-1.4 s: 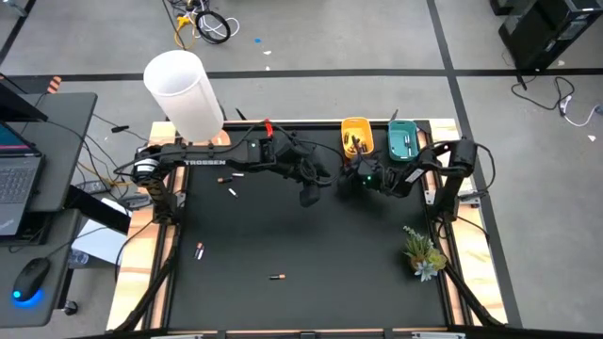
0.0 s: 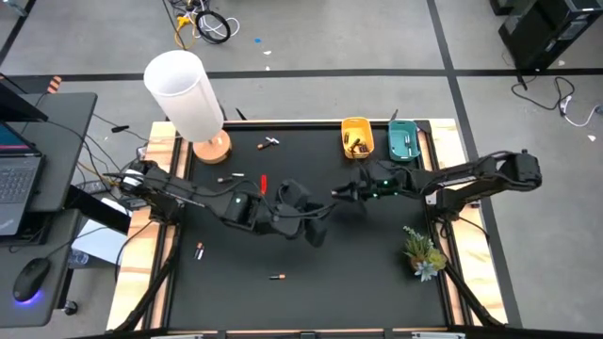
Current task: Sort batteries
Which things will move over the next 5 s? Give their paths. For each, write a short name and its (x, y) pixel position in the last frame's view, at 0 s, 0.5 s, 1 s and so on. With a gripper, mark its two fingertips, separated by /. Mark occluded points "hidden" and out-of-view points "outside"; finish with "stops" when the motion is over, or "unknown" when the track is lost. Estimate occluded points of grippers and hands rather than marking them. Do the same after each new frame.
left gripper: (336, 202)/(333, 209) (314, 188)/(310, 195) (292, 174)/(288, 180) (278, 161)/(275, 167) (275, 148)/(274, 157) (268, 153)/(267, 165) (273, 146)/(272, 157) (280, 137)/(278, 149) (273, 137)/(271, 149) stops
right gripper: (333, 197)/(332, 192) (337, 174)/(336, 169) (341, 151)/(340, 145) (331, 137)/(330, 129) (303, 134)/(302, 126) (303, 129)/(303, 121) (315, 121)/(317, 113) (316, 132)/(316, 124) stops

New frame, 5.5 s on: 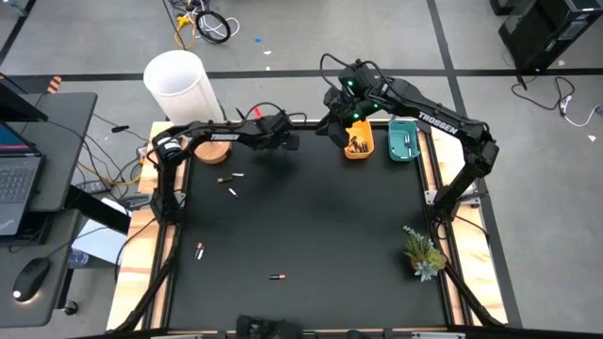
silver AAA battery: hidden hidden hidden hidden hidden (282, 159) (287, 162) (292, 165) stops
left gripper: (275, 139)/(272, 151) (272, 138)/(268, 149) (272, 140)/(268, 151) (277, 143)/(270, 154) (282, 147)/(274, 157) (285, 148)/(278, 157) (285, 137)/(279, 144) (284, 131)/(279, 136) (280, 132)/(276, 137) (279, 133)/(273, 139) (277, 135)/(271, 141)

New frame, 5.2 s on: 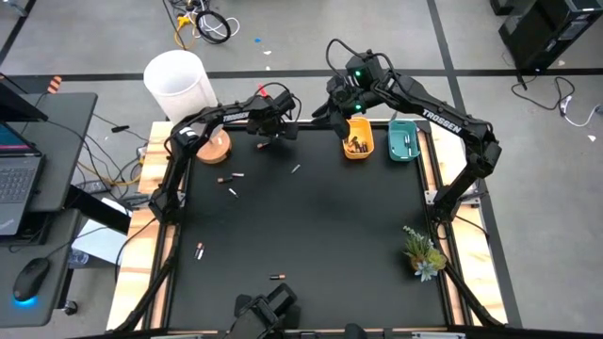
left gripper: (276, 136)/(270, 141) (278, 136)/(272, 142) (279, 137)/(274, 142) (281, 140)/(276, 144) (284, 143)/(279, 146) (290, 144)/(285, 147) (297, 145)/(292, 148) (309, 148)/(305, 153) (321, 151)/(317, 159) (333, 154)/(330, 164) (303, 152)/(300, 161)
right gripper: (311, 123)/(312, 116) (311, 123)/(312, 116) (312, 123)/(312, 116) (312, 123)/(312, 116) (312, 123)/(312, 116) (329, 125)/(329, 118) (350, 128)/(351, 121) (354, 144)/(355, 135) (359, 160)/(359, 150) (364, 176)/(363, 165) (362, 180)/(361, 170)

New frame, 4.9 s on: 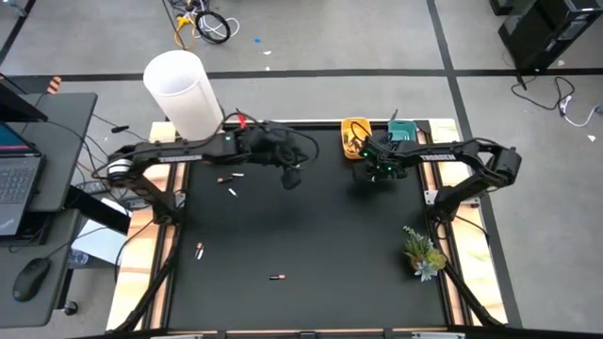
left gripper: (307, 156)/(304, 166) (286, 135)/(283, 144) (282, 127)/(279, 137) (282, 127)/(279, 137) (283, 125)/(280, 135) (281, 123)/(279, 133) (280, 129)/(277, 140) (281, 144)/(279, 153) (278, 154)/(275, 165) (279, 158)/(276, 169) (286, 166)/(284, 178)
right gripper: (362, 180)/(361, 169) (363, 182)/(361, 173) (367, 183)/(366, 179) (365, 172)/(364, 168) (390, 152)/(389, 148) (396, 146)/(395, 140) (365, 147)/(363, 139) (316, 167)/(315, 156) (302, 174)/(298, 164) (303, 171)/(300, 161) (327, 151)/(327, 143)

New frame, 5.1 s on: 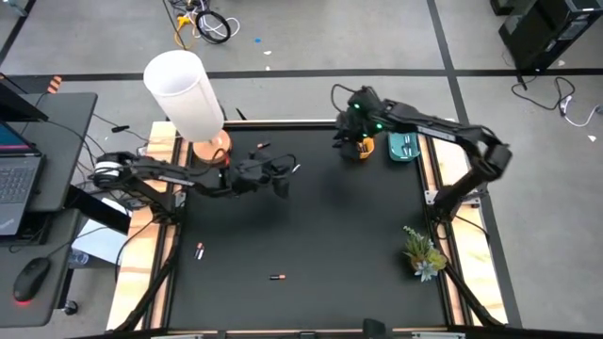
left gripper: (288, 169)/(285, 180) (296, 166)/(293, 177) (297, 166)/(294, 175) (298, 169)/(296, 174) (304, 169)/(302, 172) (333, 155)/(332, 159) (363, 142)/(362, 145) (377, 145)/(376, 148) (372, 134)/(371, 137) stops
right gripper: (333, 147)/(334, 138) (335, 150)/(336, 141) (332, 153)/(334, 145) (332, 154)/(334, 146) (337, 151)/(339, 143) (356, 155)/(358, 146) (375, 159)/(376, 150) (386, 153)/(387, 143) (372, 155)/(374, 148) (369, 149)/(372, 137) (366, 147)/(369, 133)

